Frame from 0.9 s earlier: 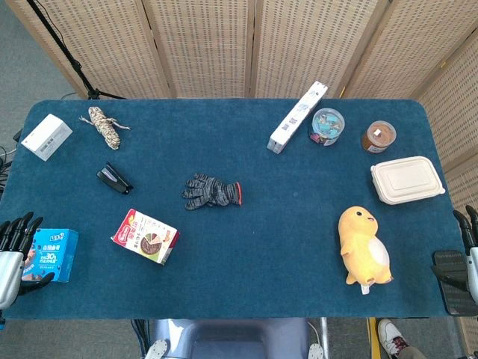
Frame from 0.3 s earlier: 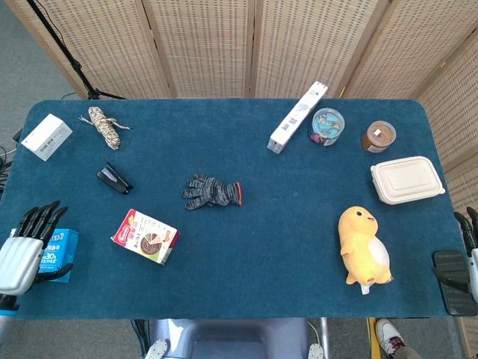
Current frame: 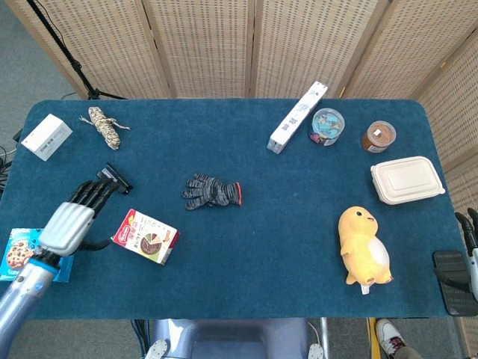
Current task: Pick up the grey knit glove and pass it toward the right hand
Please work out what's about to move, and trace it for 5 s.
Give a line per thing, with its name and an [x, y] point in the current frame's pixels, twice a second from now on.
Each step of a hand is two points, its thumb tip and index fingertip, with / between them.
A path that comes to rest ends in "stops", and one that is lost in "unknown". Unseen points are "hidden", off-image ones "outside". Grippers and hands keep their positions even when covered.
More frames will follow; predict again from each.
grey knit glove: [212, 192] [212, 192] [212, 192] [212, 192] [214, 192] [211, 188] [223, 195] [235, 203] [240, 206] [246, 209] [248, 206]
left robot hand: [109, 242]/[119, 185] [173, 212]/[189, 164] [208, 213]/[226, 168] [214, 206]/[232, 167] [216, 204]/[227, 182] [213, 200]/[226, 179] [222, 205]/[238, 183] [234, 213]/[252, 191] [240, 215]/[258, 193] [246, 219]/[263, 197] [248, 216]/[264, 194]
right robot hand: [434, 269]/[456, 213] [443, 272]/[463, 211] [448, 267]/[472, 209] [453, 265]/[477, 209] [450, 263]/[476, 206] [426, 261]/[441, 206] [371, 264]/[368, 210] [323, 263]/[310, 212] [306, 261]/[292, 213] [295, 260]/[282, 212] [288, 262]/[277, 217]

